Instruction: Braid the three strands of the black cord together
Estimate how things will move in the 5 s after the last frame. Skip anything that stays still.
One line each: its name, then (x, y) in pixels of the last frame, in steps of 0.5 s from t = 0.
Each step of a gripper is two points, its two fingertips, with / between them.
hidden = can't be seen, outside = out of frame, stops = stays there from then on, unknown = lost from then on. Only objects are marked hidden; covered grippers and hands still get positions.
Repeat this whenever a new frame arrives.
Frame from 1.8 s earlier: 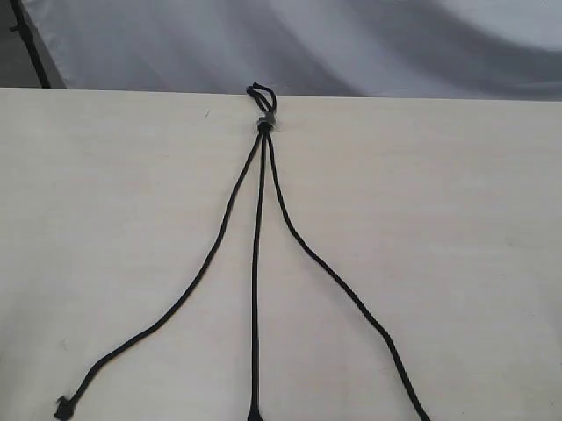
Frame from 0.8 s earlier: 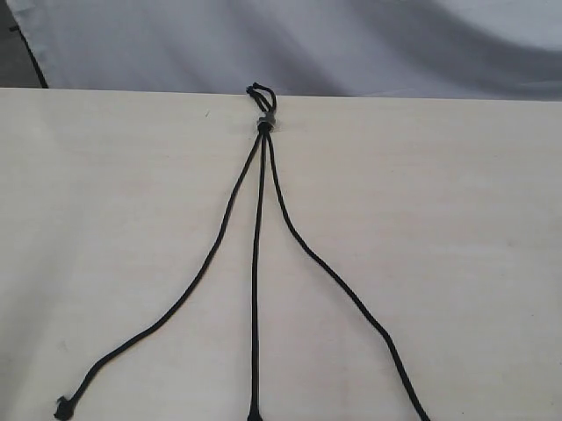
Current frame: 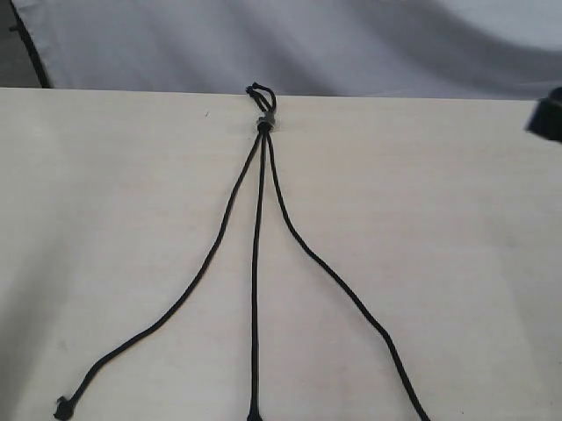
black three-strand cord: (256, 256) (256, 256) (256, 256) (256, 256) (275, 235) (296, 216) (298, 226) (301, 237) (303, 243) stops
robot's left gripper: outside outside outside outside outside outside outside outside (10, 173)/(23, 170) (229, 162)/(275, 168) (299, 196)/(342, 204)
robot's right gripper: (556, 103)/(556, 103) (334, 181)/(334, 181) (266, 255)/(266, 255) (245, 293)/(277, 273) (269, 255)/(271, 254) (487, 97)/(489, 96) (471, 186)/(472, 186) (455, 205)/(458, 204) (459, 175)/(512, 169) (480, 153)/(537, 144) (481, 150)/(538, 142)

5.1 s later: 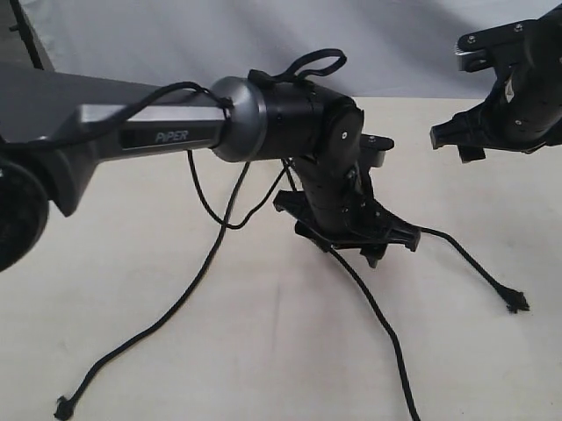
black three-strand cord: (303, 243) (299, 243) (279, 243) (247, 233) (229, 238) (220, 243) (220, 243) (220, 243) (220, 243) (229, 243) (247, 229)
robot's left gripper: (302, 200)/(345, 209) (311, 220)/(332, 225) (265, 220)/(267, 221) (145, 139)/(146, 140) (73, 209)/(74, 210) (64, 204)/(96, 219) outside/(36, 96) outside stops
robot's right gripper: (481, 149)/(538, 141) (478, 145)/(535, 138) (477, 144)/(534, 137) (476, 142)/(532, 135) (474, 140)/(531, 133) (465, 145)/(520, 141) (318, 182)/(365, 167) (172, 262)/(221, 236) (162, 281)/(212, 261) (187, 285)/(198, 282) (225, 236)/(227, 235)

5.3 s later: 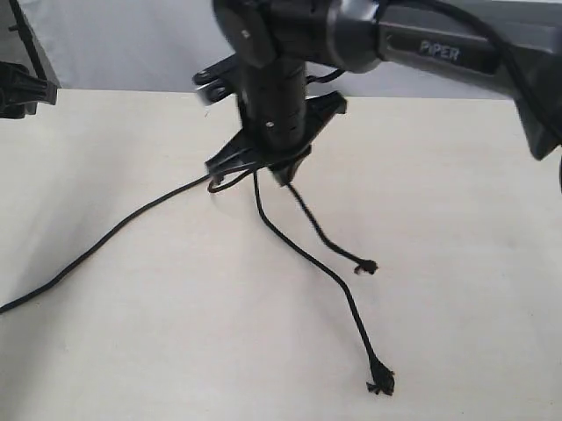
black three-strand cord: (258, 219) (263, 218) (269, 214) (277, 208) (279, 215) (280, 219) (280, 219) (276, 218) (262, 204) (259, 210) (260, 225)
robot's left gripper: outside outside outside outside outside (145, 102)/(190, 115) (315, 200)/(356, 220) (332, 236)/(373, 256) (315, 222)/(317, 224) (105, 145)/(107, 147) (89, 196)/(91, 197)
robot's right gripper: (305, 159)/(306, 158) (368, 193)/(370, 192) (365, 177)/(367, 177) (422, 163)/(424, 162) (396, 198)/(434, 189) (489, 81)/(497, 80) (557, 106)/(557, 106) (555, 109)/(555, 109) (554, 107)/(555, 107) (551, 109)/(551, 109) (544, 121)/(544, 121)

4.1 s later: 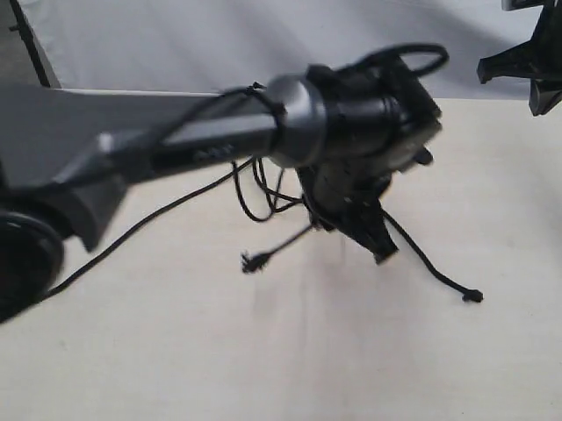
black three-strand cord: (258, 198) (259, 213) (261, 228) (261, 240) (258, 239) (255, 238) (254, 237) (257, 237) (260, 237) (272, 220) (286, 221)
robot's left gripper: (287, 175)/(289, 177) (81, 161)/(83, 163) (96, 209)/(98, 210) (208, 235)/(210, 237) (114, 214)/(117, 216) (99, 156)/(110, 162) outside outside stops
robot's right gripper: (554, 107)/(554, 107) (548, 115)/(549, 115) (544, 121)/(544, 121) (544, 120)/(544, 120) (544, 122)/(545, 122) (482, 118)/(482, 118) (250, 245)/(287, 223) (253, 284)/(289, 262) (258, 285)/(270, 278) (295, 186)/(297, 184) (377, 189)/(379, 188)

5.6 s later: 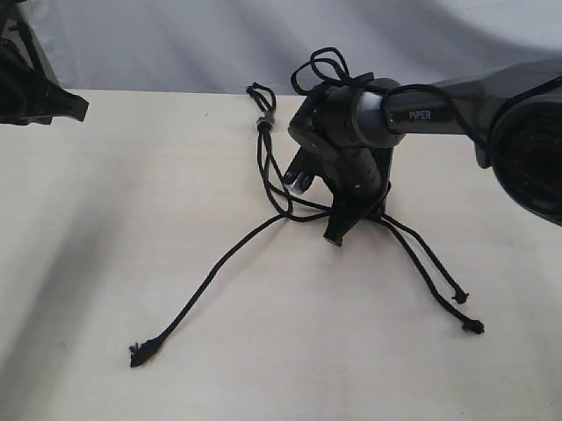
black three-strand cord: (291, 223) (277, 240) (279, 245) (283, 246) (283, 246) (283, 246) (283, 246) (273, 246) (268, 238) (266, 242) (280, 258)
robot's left gripper: outside outside outside outside/(1, 91) (202, 141)/(203, 142) (260, 248)/(290, 265) (261, 271)/(281, 285) (258, 259)/(259, 260) (194, 200)/(195, 201) (189, 232)/(190, 233) (254, 287)/(255, 289)
robot's right gripper: (388, 206)/(389, 204) (304, 272)/(305, 271) (361, 228)/(363, 226) (366, 239)/(380, 223) (432, 26)/(476, 17) (560, 13)/(560, 13) outside stops

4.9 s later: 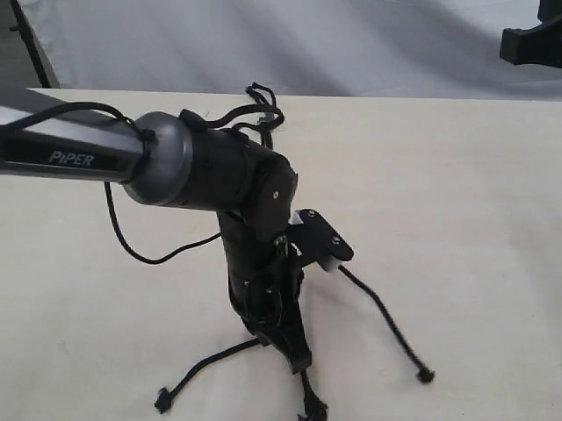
black three-strand cord: (281, 260) (274, 249) (270, 251) (270, 251) (270, 252) (270, 252) (270, 252) (271, 245) (272, 239) (268, 250) (256, 251)
robot's left gripper: (255, 296)/(256, 297) (204, 234)/(205, 235) (172, 249)/(175, 252) (150, 139)/(153, 142) outside outside outside outside outside stops
robot's right gripper: outside outside outside (521, 50)/(521, 50) (289, 260)/(289, 260) (278, 301)/(308, 286) (282, 333)/(311, 316) (297, 314)/(299, 312) (350, 215)/(351, 214) (349, 260)/(350, 258) (283, 278)/(284, 276)

